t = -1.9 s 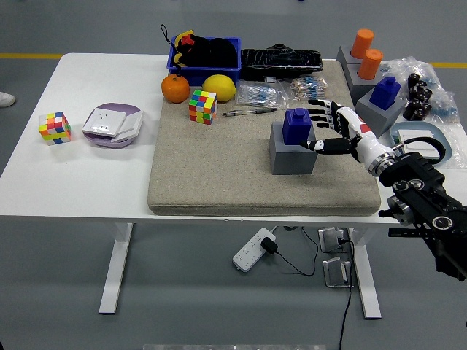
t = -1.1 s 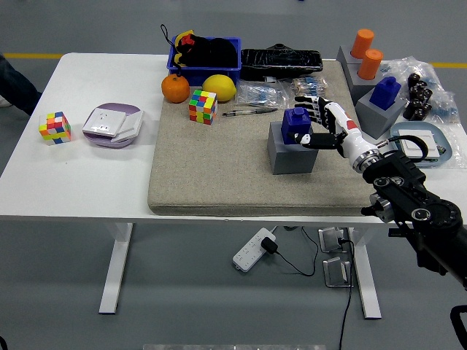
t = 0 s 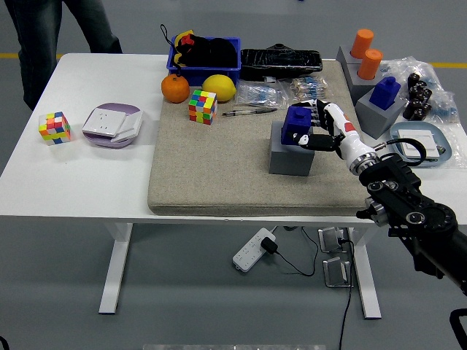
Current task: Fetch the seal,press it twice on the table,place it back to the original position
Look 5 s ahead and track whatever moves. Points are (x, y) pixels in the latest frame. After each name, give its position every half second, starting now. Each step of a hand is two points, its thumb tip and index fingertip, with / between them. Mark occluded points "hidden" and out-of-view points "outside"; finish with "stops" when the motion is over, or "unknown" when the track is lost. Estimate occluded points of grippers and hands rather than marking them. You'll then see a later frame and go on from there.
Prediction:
blue square seal: (296, 125) (301, 112) (345, 128) (363, 153) (360, 162) (357, 170) (356, 172) (355, 166) (351, 136) (325, 125) (304, 121)
black and white robot hand: (288, 136)/(292, 106) (299, 123)/(298, 89) (342, 141)/(341, 107) (359, 164)/(360, 132) (356, 171)/(359, 142) (353, 179)/(356, 151) (350, 181)/(355, 153) (350, 175)/(354, 146) (347, 148)/(350, 116) (322, 138)/(324, 103) (302, 133)/(304, 100)

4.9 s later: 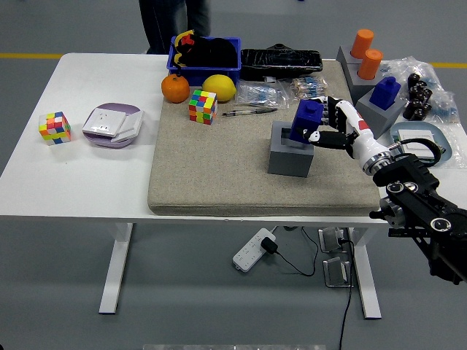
blue square seal: (306, 121) (296, 121) (296, 124) (296, 125) (294, 126) (289, 126) (287, 125) (287, 123) (290, 120) (291, 124) (290, 126)
black and white robot hand: (304, 133)/(306, 100) (293, 132)/(296, 99) (294, 134)/(297, 102) (294, 136)/(298, 104) (292, 138)/(295, 105) (287, 138)/(289, 104) (286, 137)/(286, 102) (287, 135)/(285, 101) (290, 133)/(287, 98) (291, 137)/(289, 104) (290, 139)/(287, 106)

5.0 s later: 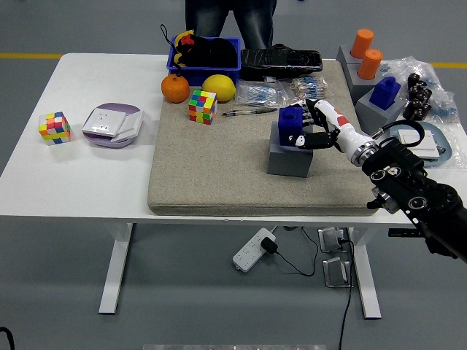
black and white robot hand: (290, 139)/(287, 106) (291, 140)/(289, 107) (290, 139)/(288, 106) (290, 137)/(285, 106) (290, 136)/(283, 106) (288, 135)/(282, 106) (287, 136)/(281, 107) (287, 138)/(280, 110) stops

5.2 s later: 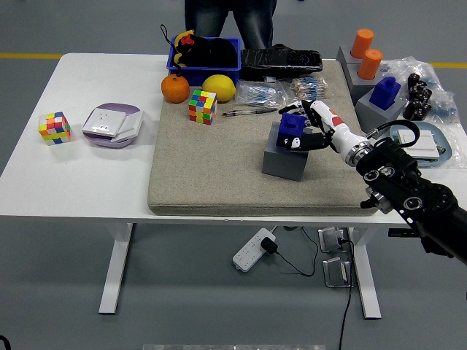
black and white robot hand: (285, 141)/(279, 112) (284, 141)/(278, 111) (280, 142)/(278, 107) (277, 143)/(282, 100) (284, 140)/(291, 100) (310, 145)/(320, 105) (354, 143)/(371, 106) (390, 136)/(409, 105) (405, 136)/(420, 113) (410, 142)/(425, 122) (406, 147)/(420, 127)

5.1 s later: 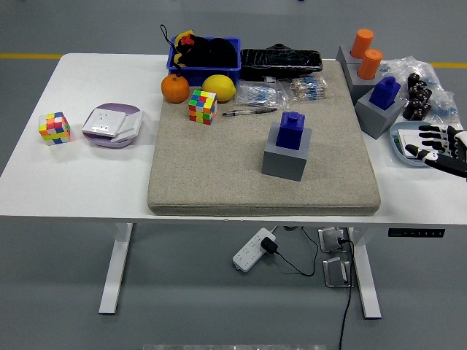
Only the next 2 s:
black and white robot hand: (405, 147)/(419, 128) (402, 149)/(414, 130) (401, 149)/(412, 131) (396, 155)/(406, 136) (394, 157)/(403, 138)

